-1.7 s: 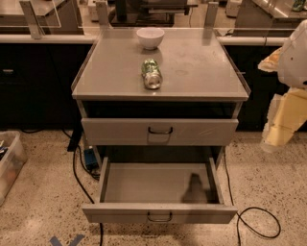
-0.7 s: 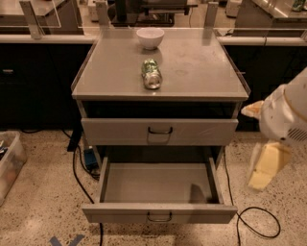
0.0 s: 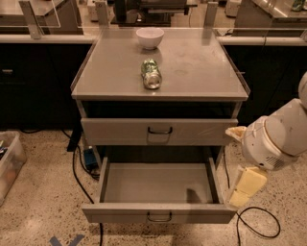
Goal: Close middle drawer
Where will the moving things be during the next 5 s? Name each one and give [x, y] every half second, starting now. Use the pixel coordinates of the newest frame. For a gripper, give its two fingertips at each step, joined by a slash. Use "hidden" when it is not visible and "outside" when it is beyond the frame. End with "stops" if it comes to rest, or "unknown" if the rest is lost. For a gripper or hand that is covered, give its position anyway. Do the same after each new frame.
robot gripper: [226, 132]/[231, 207] [222, 146]/[226, 192] [218, 164]/[220, 185] [207, 190]/[208, 196] [190, 222]/[191, 228] [185, 229]/[186, 234] [181, 234]/[182, 239] [178, 238]/[180, 243] [177, 241]/[177, 244] [177, 239]/[178, 244] [177, 237]/[178, 242]

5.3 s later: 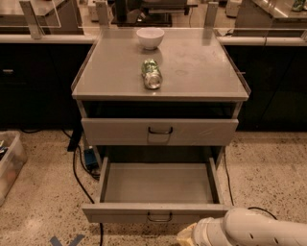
gray drawer with dark handle: [159, 187] [159, 187] [159, 187] [159, 187] [159, 186] [159, 182] [159, 181] [159, 180] stops
robot gripper: [177, 236]/[178, 241] [174, 232]/[175, 236] [170, 228]/[171, 232] [170, 225]/[171, 228] [173, 216]/[174, 219] [176, 207]/[177, 210] [177, 205]/[177, 209] [176, 203]/[177, 207] [182, 206]/[182, 210] [184, 210]/[185, 214] [177, 209]/[178, 212]

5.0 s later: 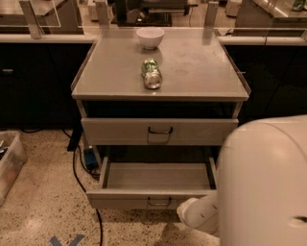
gray drawer with dark handle: [159, 178] [159, 178] [159, 178] [159, 177] [159, 173] [159, 171] [159, 168] [159, 166] [159, 163] [159, 161] [159, 159]
robot gripper: [177, 209]/[178, 212] [171, 206]/[172, 209] [177, 206]/[178, 209] [177, 203]/[178, 206] [177, 197]/[178, 200] [180, 192]/[180, 195] [182, 186]/[183, 189] [185, 180]/[185, 183] [186, 177]/[186, 180] [188, 173]/[188, 176] [188, 170]/[188, 173]

